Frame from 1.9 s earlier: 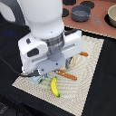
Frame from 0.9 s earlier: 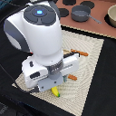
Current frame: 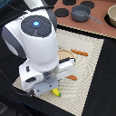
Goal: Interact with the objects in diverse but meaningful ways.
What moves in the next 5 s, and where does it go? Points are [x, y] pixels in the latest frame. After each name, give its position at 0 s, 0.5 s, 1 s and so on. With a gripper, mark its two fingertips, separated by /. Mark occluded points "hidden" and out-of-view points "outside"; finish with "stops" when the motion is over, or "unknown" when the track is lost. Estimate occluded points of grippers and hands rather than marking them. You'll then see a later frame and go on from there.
yellow toy banana: [54, 88] [51, 93] [61, 88] [72, 77] [73, 63] [66, 56] [62, 48] [61, 39] [67, 32] [72, 32] [72, 36]
gripper: [45, 87]/[58, 82] [47, 87]/[51, 86] [53, 86]/[57, 85] [65, 71]/[70, 70] [68, 58]/[72, 56] [61, 52]/[64, 51] [54, 44]/[58, 43] [54, 36]/[57, 34] [61, 30]/[63, 28] [67, 30]/[68, 27] [66, 34]/[67, 32]

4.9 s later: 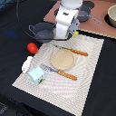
yellow toy banana: [72, 35] [70, 39] [68, 39] stops
gripper: [66, 33]/[68, 31] [65, 37]/[66, 35] [66, 39]/[70, 32] [68, 25]/[73, 16] [62, 17]/[67, 9] [55, 21]/[61, 13] [50, 26]/[53, 17] [47, 28]/[49, 18] [45, 31]/[48, 21] [37, 37]/[42, 27] [28, 44]/[37, 33]

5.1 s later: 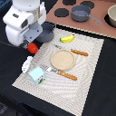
red toy tomato: [32, 48] [32, 48] [32, 48] [32, 48] [32, 48] [32, 48] [32, 48] [34, 49] [34, 47] [38, 37] [45, 24]
gripper: [26, 44]/[36, 34] [23, 46]/[37, 38] [27, 50]/[40, 42] [27, 52]/[40, 44] [28, 53]/[39, 45] [28, 54]/[39, 46] [25, 51]/[37, 43] [29, 50]/[36, 45] [30, 48]/[38, 44] [29, 35]/[38, 32] [39, 24]/[46, 20]

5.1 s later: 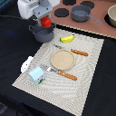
red toy tomato: [46, 22] [48, 21] [45, 24] [44, 27] [44, 30] [44, 33] [41, 32] [42, 32] [43, 32] [42, 32] [43, 32]
gripper: [40, 23]/[47, 19] [43, 21]/[49, 17] [40, 24]/[46, 20] [39, 27]/[45, 23] [38, 29]/[46, 24] [38, 27]/[48, 20] [36, 17]/[47, 10] [30, 24]/[42, 17] [20, 37]/[33, 28] [13, 50]/[28, 40] [15, 58]/[24, 45]

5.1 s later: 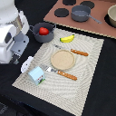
white toy fish: [26, 65] [26, 65] [26, 65] [26, 65] [26, 65] hidden hidden hidden [24, 65] [24, 65] [28, 56]
gripper: [16, 59]/[23, 46] [18, 62]/[17, 49] [21, 62]/[15, 50] [22, 64]/[16, 51] [25, 65]/[19, 53] [27, 68]/[21, 55] [28, 69]/[22, 57] [28, 68]/[23, 59] [26, 66]/[24, 62] [26, 66]/[24, 62] [26, 58]/[24, 54]

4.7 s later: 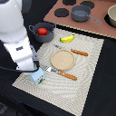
white toy fish: [24, 64] [31, 51] [38, 37] [44, 28] [45, 22] [42, 21] [42, 24] [44, 28] [46, 33] [46, 34] [46, 34]
gripper: [26, 65]/[25, 61] [27, 50]/[25, 46] [39, 34]/[36, 31] [50, 26]/[46, 23] [50, 19]/[46, 17] [46, 19]/[42, 16] [45, 20]/[41, 18] [46, 21]/[39, 17] [48, 22]/[37, 16] [46, 25]/[38, 16] [40, 28]/[40, 18]

